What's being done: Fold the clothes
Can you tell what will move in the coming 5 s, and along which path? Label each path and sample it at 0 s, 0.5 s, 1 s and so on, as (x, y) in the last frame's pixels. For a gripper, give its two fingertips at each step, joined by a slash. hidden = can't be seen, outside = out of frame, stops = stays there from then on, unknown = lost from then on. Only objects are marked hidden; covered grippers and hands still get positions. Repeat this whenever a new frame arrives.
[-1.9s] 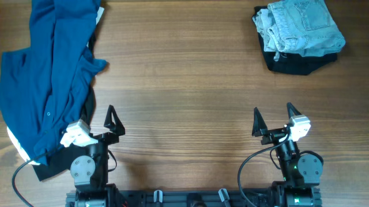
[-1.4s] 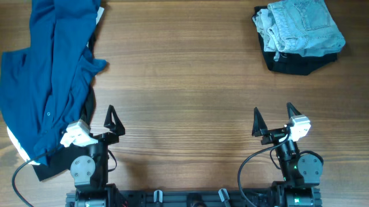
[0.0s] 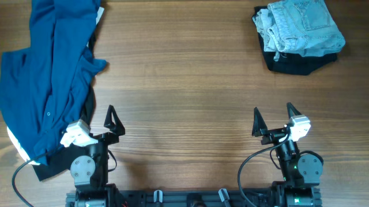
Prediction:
robot's left gripper: (85, 115)/(110, 106) (85, 115)/(110, 106) (85, 115)/(110, 106) (85, 115)/(110, 106) (89, 113)/(114, 107) (86, 112)/(112, 106) (84, 107)/(111, 96) (79, 94)/(107, 79) (80, 87)/(106, 73) (77, 82)/(99, 68) (79, 79)/(97, 68)
robot's right gripper: (257, 109)/(287, 103) (257, 109)/(287, 103) (257, 109)/(287, 103) (257, 109)/(286, 103) (263, 104)/(293, 99) (263, 103)/(293, 97) (261, 82)/(293, 74) (245, 59)/(271, 52) (243, 53)/(267, 50) (243, 57)/(266, 54) (246, 57)/(263, 55)

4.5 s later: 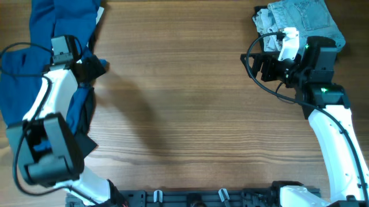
blue shirt: (48, 78) (48, 78) (48, 76) (52, 73) (71, 59) (84, 51) (88, 58) (93, 66) (94, 66) (94, 66) (100, 58)
white garment: (51, 87) (51, 87) (51, 86) (53, 83) (66, 73) (75, 67) (77, 67) (78, 68) stops
robot's left gripper: (77, 82)/(99, 68) (79, 79)/(97, 68) (88, 78)/(88, 78) (79, 60)/(80, 60) (76, 14)/(76, 14) (79, 7)/(79, 7) (73, 21)/(74, 20) (76, 26)/(76, 26) (112, 83)/(125, 79) (107, 97)/(125, 89) (114, 94)/(114, 94)
robot's right gripper: (243, 57)/(266, 54) (246, 57)/(263, 55) (246, 57)/(262, 55) (247, 56)/(262, 54) (247, 56)/(262, 54) (246, 57)/(262, 56) (236, 62)/(250, 60) (235, 63)/(249, 62) (233, 63)/(251, 61) (232, 65)/(252, 64) (232, 65)/(253, 64)

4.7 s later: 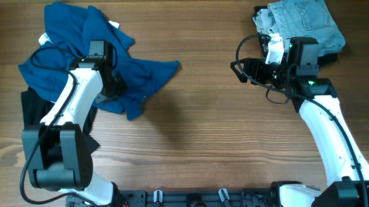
blue shirt: (94, 66) (104, 52) (126, 43) (150, 55) (165, 62) stops
white garment: (78, 68) (81, 68) (84, 68) (84, 68) (84, 68) (84, 68) (84, 69) (84, 73) (69, 81) (56, 88) (53, 92)
robot's left gripper: (110, 98)/(120, 93) (108, 63)/(108, 63) (148, 16)/(148, 16) (222, 57)/(223, 57) (218, 64)/(245, 68) (99, 74)/(128, 65) (97, 91)/(117, 82) (99, 97)/(100, 97) (35, 112)/(36, 112) (16, 135)/(17, 133) (30, 115)/(49, 93)
robot's right gripper: (232, 65)/(253, 64) (233, 65)/(253, 64) (241, 60)/(259, 60) (292, 47)/(314, 50) (294, 47)/(315, 51) (288, 49)/(308, 55) (285, 51)/(304, 57) (285, 51)/(304, 57) (278, 48)/(297, 53) (267, 45)/(285, 48) (261, 46)/(278, 48)

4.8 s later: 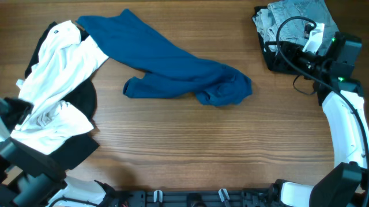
white garment: (54, 92) (53, 92) (53, 92) (53, 92) (53, 91) (48, 89) (40, 90) (37, 92) (38, 93) stops
black garment: (61, 109) (61, 109) (61, 109) (61, 109) (61, 108) (59, 105) (55, 103) (53, 103) (53, 104) stops
robot's left gripper: (15, 139)/(29, 116) (53, 68)/(79, 54) (70, 74)/(94, 65) (74, 75)/(96, 63) (74, 73)/(96, 61) (64, 67)/(87, 56) (41, 70)/(63, 57) (70, 88)/(92, 75) (82, 99)/(103, 85) (53, 87)/(75, 72) (53, 83)/(76, 68)
robot's right gripper: (266, 44)/(283, 48) (248, 53)/(266, 55) (252, 59)/(272, 63) (253, 63)/(274, 67) (251, 64)/(272, 69) (251, 63)/(273, 68) (251, 62)/(273, 67) (251, 60)/(274, 64) (251, 60)/(274, 64) (251, 59)/(273, 63) (245, 59)/(267, 58)

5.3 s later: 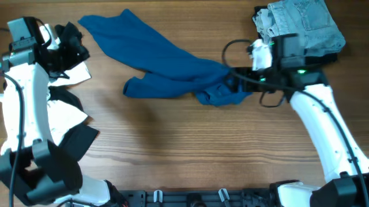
blue shirt: (166, 63) (166, 63) (166, 63) (166, 63) (167, 62) (168, 61) (172, 58) (172, 57) (172, 58) (172, 58) (178, 58)
robot's left gripper: (65, 68)/(88, 52) (115, 87)/(139, 79) (109, 93)/(131, 85) (118, 92)/(136, 86) (149, 91)/(150, 91) (192, 83)/(192, 83) (171, 28)/(171, 28) (170, 25)/(170, 25) (168, 31)/(169, 31) (170, 32)/(170, 32) (168, 33)/(176, 33)
robot's right gripper: (225, 81)/(250, 80) (230, 74)/(257, 78) (227, 73)/(254, 75) (227, 71)/(254, 73) (230, 67)/(256, 71) (264, 57)/(288, 66) (251, 65)/(272, 69) (204, 60)/(224, 47) (179, 50)/(195, 32) (168, 51)/(179, 38) (194, 37)/(195, 37)

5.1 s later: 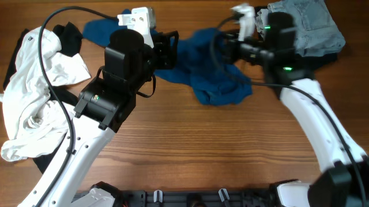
blue shirt: (180, 58) (190, 65) (194, 69) (198, 74) (199, 75) (199, 75) (195, 74) (179, 71) (163, 68) (180, 97) (170, 100)
robot's left gripper: (164, 34)/(177, 33) (151, 47)/(171, 48) (135, 75)/(154, 73) (112, 67)/(130, 55) (114, 72)/(125, 60) (119, 72)/(129, 61) (125, 65)/(125, 65) (76, 33)/(76, 33) (16, 28)/(16, 28) outside outside
robot's right gripper: (210, 37)/(210, 37) (243, 56)/(243, 56) (253, 66)/(253, 66) (250, 65)/(251, 65) (250, 64)/(251, 64) (250, 64)/(251, 64) (251, 63)/(251, 63) (266, 37)/(266, 37) (286, 19)/(286, 19) (341, 55)/(342, 55) (334, 36)/(334, 36)

